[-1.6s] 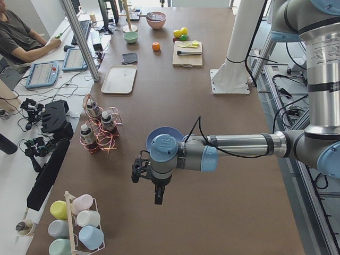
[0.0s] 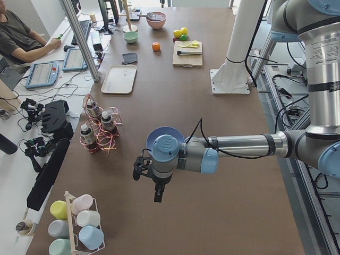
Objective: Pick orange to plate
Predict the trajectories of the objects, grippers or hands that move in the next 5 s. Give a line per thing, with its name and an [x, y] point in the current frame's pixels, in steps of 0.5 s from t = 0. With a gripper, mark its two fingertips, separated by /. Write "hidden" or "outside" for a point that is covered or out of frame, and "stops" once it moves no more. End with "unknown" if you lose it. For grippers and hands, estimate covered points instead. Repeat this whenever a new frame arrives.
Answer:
robot's left gripper: [158, 198]/[161, 179] [160, 198]/[163, 178] [161, 198]/[164, 178] [162, 199]/[165, 179] [164, 200]/[166, 180] [162, 198]/[164, 178] [157, 192]/[160, 174] [153, 174]/[158, 159] [154, 165]/[158, 152] [155, 164]/[159, 153] [156, 162]/[158, 155]

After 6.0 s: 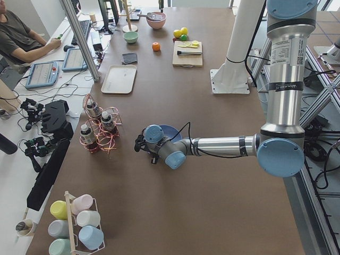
blue plate: [164, 141] [160, 116] [159, 96] [163, 89] [168, 82] [171, 78] stops
orange: [156, 47] [156, 47] [156, 47] [156, 47] [156, 47] [156, 47] [157, 48] [160, 53] [164, 59] [167, 65] [170, 70]
robot's left gripper: [157, 158]/[157, 157] [153, 137]/[153, 136] [157, 108]/[157, 107] [166, 94]/[166, 93] [171, 89]/[171, 88] [171, 90]/[171, 90] [171, 90]/[171, 89] [170, 91]/[169, 85] [162, 102]/[162, 91] [160, 111]/[161, 100] [160, 112]/[161, 100]
robot's right gripper: [161, 13]/[159, 9] [156, 19]/[155, 16] [155, 29]/[153, 25] [156, 39]/[154, 34] [158, 45]/[156, 39] [157, 49]/[155, 43] [156, 49]/[154, 45] [155, 48]/[154, 44] [164, 63]/[164, 59] [174, 76]/[174, 71] [173, 80]/[173, 75]

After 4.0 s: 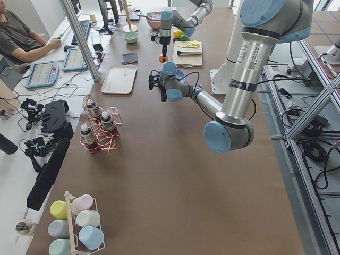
orange: [164, 58] [167, 64] [169, 70] [172, 76] stops
robot's left gripper: [163, 101]/[163, 90] [160, 111]/[161, 100] [160, 112]/[161, 100] [160, 112]/[161, 100] [154, 113]/[155, 101] [144, 129]/[145, 116] [141, 162]/[145, 146] [147, 182]/[150, 164] [147, 179]/[150, 160] [150, 176]/[152, 157] [149, 177]/[152, 158]
robot's right gripper: [163, 62]/[163, 58] [174, 76]/[174, 71] [174, 80]/[173, 75] [172, 81]/[172, 75] [167, 73]/[167, 67] [159, 47]/[158, 41] [159, 20]/[158, 16] [166, 8]/[164, 4] stops

